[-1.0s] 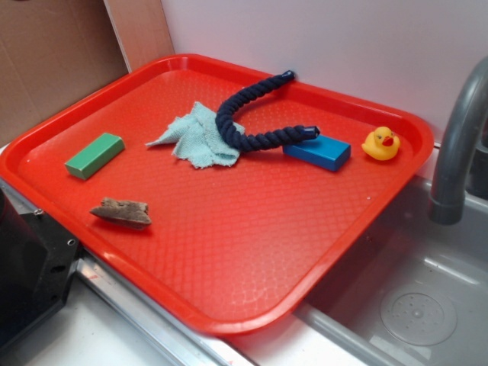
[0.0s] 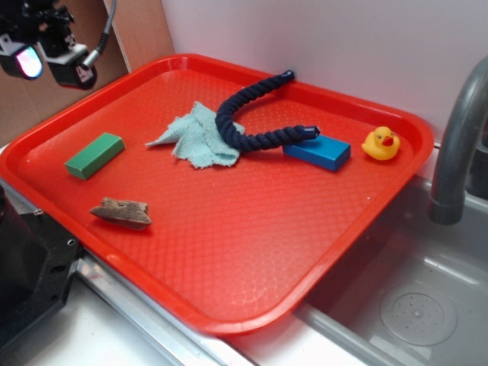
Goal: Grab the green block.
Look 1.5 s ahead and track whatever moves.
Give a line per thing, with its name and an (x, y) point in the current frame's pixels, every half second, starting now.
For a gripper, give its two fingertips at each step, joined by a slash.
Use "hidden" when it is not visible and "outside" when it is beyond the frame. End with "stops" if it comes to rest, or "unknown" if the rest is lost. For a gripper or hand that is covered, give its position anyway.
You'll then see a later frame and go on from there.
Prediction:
green block: (95, 156) (95, 156) (95, 157) (83, 149)
black robot gripper: (27, 74)/(74, 84) (61, 130)/(99, 147) (71, 155)/(108, 179) (65, 151)/(94, 168)

